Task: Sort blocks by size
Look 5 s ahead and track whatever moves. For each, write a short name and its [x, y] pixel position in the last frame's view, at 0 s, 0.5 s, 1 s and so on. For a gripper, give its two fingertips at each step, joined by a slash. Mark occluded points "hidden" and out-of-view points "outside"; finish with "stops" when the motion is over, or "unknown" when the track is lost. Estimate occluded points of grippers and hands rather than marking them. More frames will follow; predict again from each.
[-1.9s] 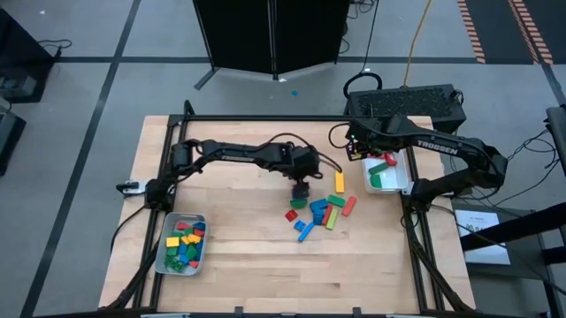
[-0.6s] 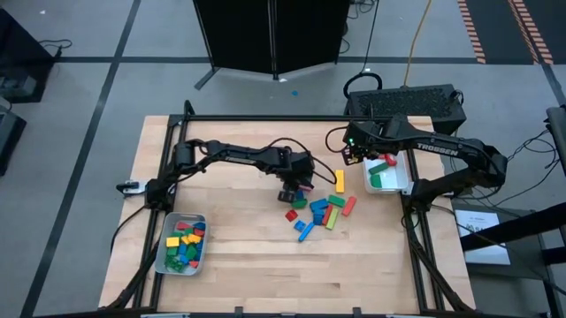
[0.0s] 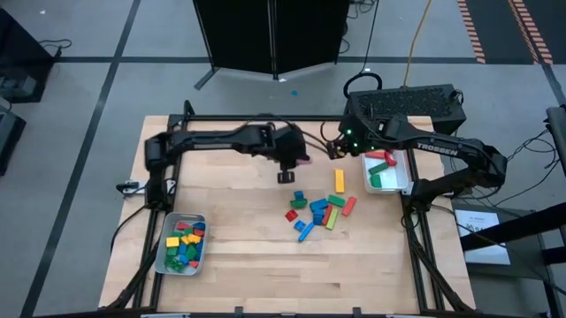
pink long block: [302, 161] [307, 145] [308, 143] [308, 141] [310, 140] hidden hidden hidden [388, 170] [386, 179] [386, 179]
robot's left gripper: [297, 159]/[297, 164] [298, 143]/[299, 148] [300, 140]/[301, 145] [299, 139]/[300, 144] [302, 139]/[303, 144] [304, 138]/[305, 144] [295, 127]/[300, 145] [299, 135]/[304, 153] [320, 149]/[323, 167] [328, 160]/[330, 176] [340, 170]/[343, 185]
robot's right gripper: [333, 151]/[344, 149] [308, 139]/[314, 138] [308, 139]/[315, 139] [311, 133]/[318, 133] [307, 138]/[314, 138] [309, 138]/[310, 138] [327, 144]/[329, 144] [378, 149]/[380, 149] [386, 157]/[399, 156] [377, 154]/[389, 153] [384, 156]/[397, 155]

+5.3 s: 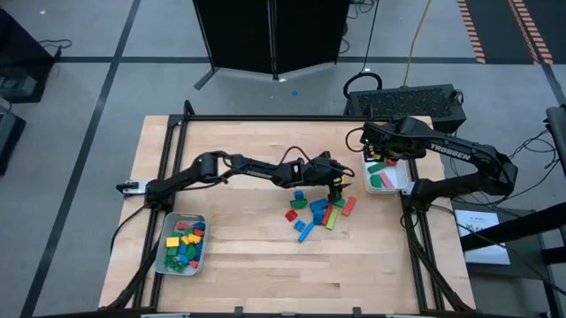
yellow long block: [341, 181] [317, 184] [289, 185] [250, 184] [250, 184] [251, 184] [252, 185] [254, 183] [255, 181] [256, 182] [266, 180]
robot's left gripper: [347, 170]/[350, 184] [323, 177]/[327, 191] [299, 167]/[308, 179] [265, 162]/[273, 175] [251, 165]/[256, 181] [243, 179]/[240, 195] [249, 171]/[243, 185] [252, 168]/[246, 182] [257, 167]/[248, 179] [254, 173]/[247, 184] [254, 183]/[252, 188]
robot's right gripper: [384, 156]/[396, 155] [381, 155]/[394, 153] [372, 151]/[384, 149] [368, 148]/[379, 146] [362, 145]/[374, 143] [359, 143]/[371, 141] [358, 142]/[370, 141] stops

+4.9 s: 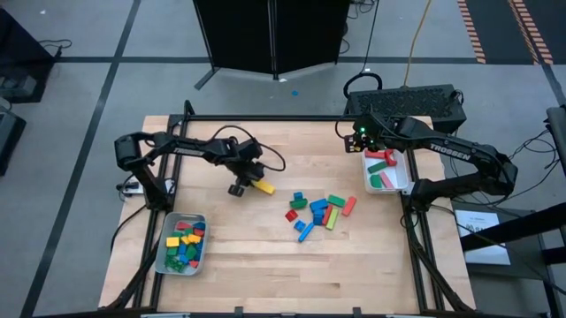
yellow long block: [263, 185] [278, 160] [289, 145] [292, 143] [292, 143] [292, 145] hidden [375, 160] [374, 170] stops
robot's left gripper: [253, 182]/[251, 187] [269, 167]/[270, 172] [282, 143]/[284, 149] [283, 143]/[285, 149] [284, 143]/[285, 149] [285, 144]/[286, 149] [284, 142]/[285, 147] [283, 139]/[285, 144] [287, 151]/[288, 156] [295, 182]/[296, 198] [298, 196]/[300, 212]
robot's right gripper: [356, 143]/[367, 142] [334, 141]/[344, 139] [314, 135]/[321, 136] [299, 135]/[305, 136] [293, 141]/[298, 142] [295, 142]/[296, 142] [317, 147]/[319, 147] [382, 158]/[384, 159] [379, 158]/[395, 159] [374, 157]/[391, 157] [368, 156]/[385, 153]

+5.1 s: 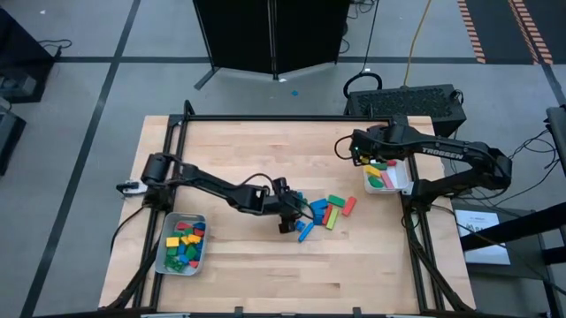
green studded block: [299, 203] [300, 202] [299, 189] [298, 164] [297, 170] [299, 172] [300, 172] [300, 173] [304, 162] [326, 157] [359, 164]
robot's left gripper: [297, 198]/[300, 213] [296, 199]/[297, 208] [298, 191]/[298, 194] [294, 164]/[295, 167] [295, 172]/[295, 175] [297, 175]/[297, 178] [298, 175]/[298, 178] [299, 175]/[299, 178] [297, 163]/[298, 175] [284, 154]/[289, 171] [287, 157]/[291, 173]
robot's right gripper: [368, 156]/[385, 152] [368, 155]/[385, 151] [350, 155]/[364, 148] [307, 158]/[311, 142] [303, 176]/[301, 159] [303, 177]/[301, 160] [303, 177]/[301, 162] [303, 176]/[302, 171] [302, 166]/[302, 163] [349, 150]/[351, 148] [374, 160]/[381, 157]

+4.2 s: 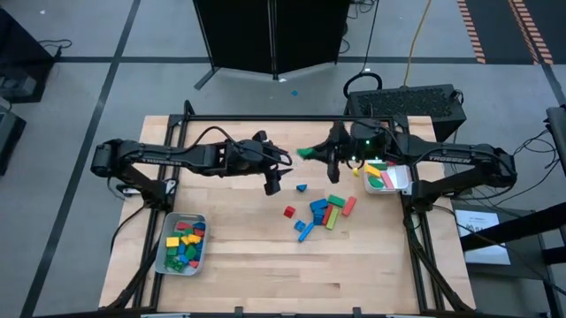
green studded block: [307, 153] [339, 160] [371, 166] [391, 170] stops
small blue block: [302, 187] [302, 187] [302, 187] [302, 187] hidden [302, 187] hidden hidden hidden [183, 233] [183, 233]
robot's left gripper: [289, 154]/[293, 170] [285, 154]/[290, 170] [291, 163]/[294, 179] [306, 181]/[307, 196] [303, 181]/[305, 195] [303, 188]/[303, 191] [246, 192]/[247, 196] [197, 208]/[198, 212] [181, 225]/[185, 234] [214, 193]/[224, 206] [259, 176]/[272, 187]
robot's right gripper: [307, 154]/[307, 152] [371, 157]/[373, 156] [373, 159]/[386, 154] [372, 159]/[389, 154] [372, 161]/[388, 155] [372, 161]/[388, 155] [362, 158]/[378, 151] [356, 156]/[371, 149] stops

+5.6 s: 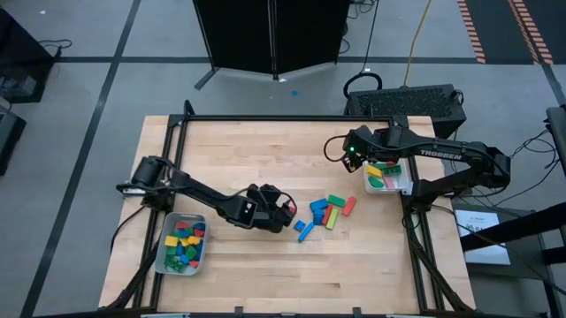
small red cube: [289, 211] [289, 211] [287, 210] [291, 203] [298, 192] [304, 183] hidden hidden hidden [185, 246] [185, 246]
robot's left gripper: [278, 191]/[290, 201] [281, 198]/[294, 207] [281, 205]/[294, 214] [280, 206]/[289, 212] [287, 199]/[293, 203] [305, 185]/[309, 190] [220, 211]/[224, 217] [177, 234]/[184, 244] [197, 215]/[212, 232] [280, 201]/[286, 220] [297, 205]/[296, 224]
robot's right gripper: [355, 156]/[369, 147] [352, 155]/[366, 146] [350, 154]/[364, 145] [350, 154]/[363, 144] [349, 153]/[362, 144] [343, 152]/[356, 144] [338, 148]/[351, 140] stops

